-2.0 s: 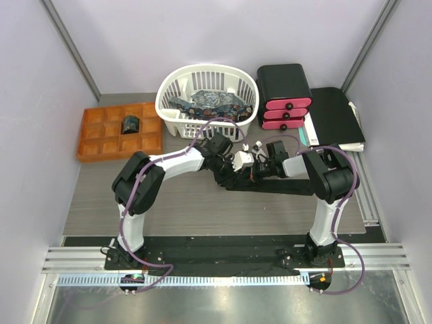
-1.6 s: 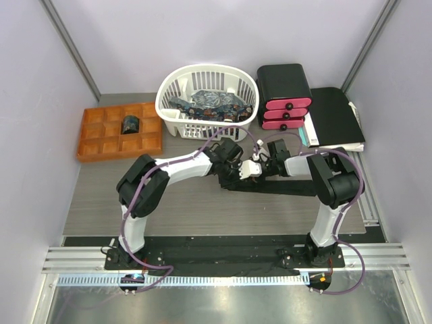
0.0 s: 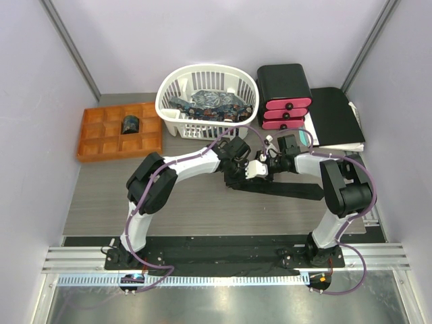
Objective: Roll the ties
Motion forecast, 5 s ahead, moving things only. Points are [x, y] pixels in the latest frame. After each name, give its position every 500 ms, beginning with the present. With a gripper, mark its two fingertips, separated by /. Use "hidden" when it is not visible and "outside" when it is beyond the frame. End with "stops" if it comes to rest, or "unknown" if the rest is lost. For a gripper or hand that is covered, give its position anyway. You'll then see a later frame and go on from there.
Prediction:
black tie: [281, 188] [281, 188] [279, 187] [275, 186] stops
robot's left gripper: [238, 183]/[238, 189] [237, 182]/[238, 190] [225, 179]/[228, 196] [233, 175]/[236, 192] [236, 182]/[237, 189] [234, 184]/[235, 190] [234, 184]/[234, 190] [233, 184]/[233, 190] [224, 180]/[225, 194] [230, 180]/[232, 189] [237, 183]/[237, 190]
robot's right gripper: [242, 178]/[247, 182] [246, 181]/[246, 181] [249, 185]/[249, 185] [243, 184]/[244, 184] [240, 185]/[240, 185] [241, 183]/[244, 185] [240, 184]/[243, 186] [239, 186]/[239, 186] stops

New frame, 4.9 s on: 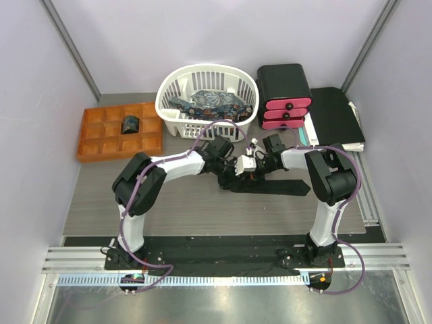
robot's left gripper: [237, 183]/[238, 190] [237, 185]/[237, 191] [237, 185]/[237, 191] [237, 184]/[237, 192] [228, 181]/[230, 196] [236, 177]/[239, 192] [239, 183]/[241, 191] [239, 184]/[240, 191] [241, 185]/[241, 192] [241, 185]/[241, 192] [239, 180]/[240, 194]
robot's right gripper: [238, 186]/[238, 186] [241, 184]/[243, 185] [245, 177]/[249, 180] [245, 183]/[245, 183] [250, 186]/[250, 186] [249, 186]/[249, 186] [244, 186]/[244, 186] [241, 186]/[241, 187] [247, 182]/[252, 186] [246, 183]/[247, 184] [251, 189]/[251, 189]

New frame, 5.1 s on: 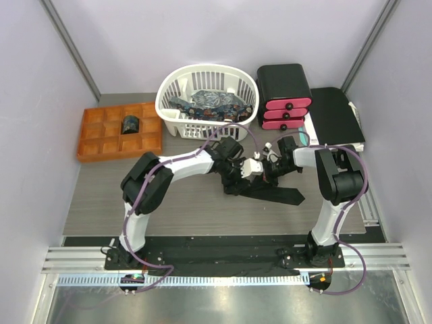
black tie: [271, 193] [267, 191] [263, 187] [264, 188] [263, 190] [262, 189] [262, 186] stops
robot's left gripper: [236, 180]/[238, 194] [232, 179]/[235, 194] [237, 184]/[238, 189] [237, 183]/[238, 189] [236, 183]/[237, 189] [234, 186]/[234, 192] [236, 186]/[236, 192] [236, 185]/[236, 191] [233, 181]/[234, 192] [229, 173]/[232, 188] [237, 183]/[239, 191]
robot's right gripper: [251, 189]/[251, 189] [247, 189]/[247, 189] [241, 185]/[241, 185] [250, 179]/[253, 180] [250, 186]/[252, 187] [249, 186]/[251, 187] [246, 182]/[250, 184] [239, 182]/[243, 184] [241, 184]/[241, 184] stops

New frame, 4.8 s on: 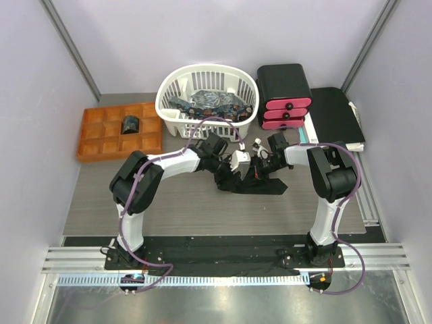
black tie: [259, 186] [261, 185] [263, 185] [265, 185] [265, 184] [264, 184] [259, 185] [253, 186] [248, 187] stops
robot's left gripper: [234, 180]/[236, 191] [241, 183]/[243, 191] [242, 184]/[243, 191] [243, 183]/[244, 190] [241, 180]/[243, 193] [231, 159]/[236, 181] [227, 166]/[230, 189] [231, 174]/[235, 192] [233, 184]/[235, 196] stops
robot's right gripper: [242, 186]/[243, 186] [242, 186]/[242, 186] [246, 181]/[251, 184] [248, 179]/[253, 183] [253, 183]/[254, 184] [256, 186]/[256, 186] [245, 188]/[245, 188] [239, 189]/[239, 190] [238, 190]/[238, 190] [237, 188]/[239, 190] [243, 183]/[247, 187]

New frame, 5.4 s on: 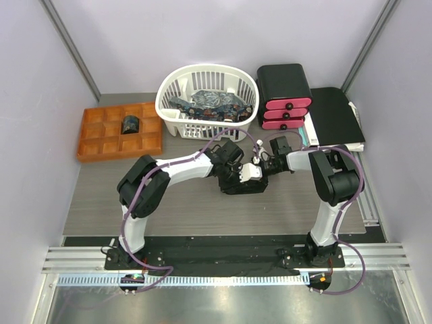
robot's left gripper: [232, 185]/[233, 193] [223, 181]/[228, 196] [237, 180]/[239, 192] [237, 185]/[238, 192] [238, 183]/[239, 191] [228, 176]/[233, 191] [240, 176]/[244, 188] [238, 182]/[240, 190] [239, 180]/[241, 187] [231, 179]/[235, 194] [238, 173]/[242, 188]
robot's right gripper: [240, 186]/[240, 186] [242, 188]/[242, 188] [241, 187]/[241, 187] [242, 181]/[246, 185] [243, 180]/[245, 182] [245, 183]/[245, 183] [245, 183]/[245, 183] [243, 176]/[248, 180] [244, 179]/[248, 182] [244, 183]/[245, 183] [244, 184]/[244, 184]

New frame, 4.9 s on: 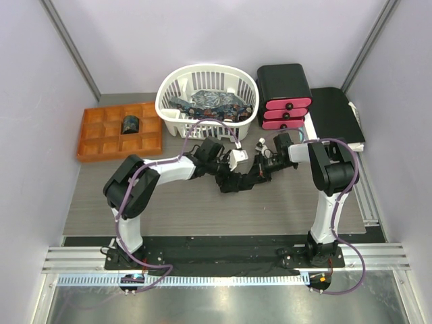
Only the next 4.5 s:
robot's left gripper: [234, 175]/[239, 190] [239, 180]/[240, 190] stops
robot's right gripper: [244, 184]/[244, 184] [244, 184]/[244, 184] [245, 180]/[249, 183] [243, 179]/[248, 183] [244, 179]/[249, 184] [243, 182]/[243, 182] [245, 186]/[245, 186] [245, 183]/[248, 186] [246, 178]/[254, 183] [245, 182]/[246, 183]

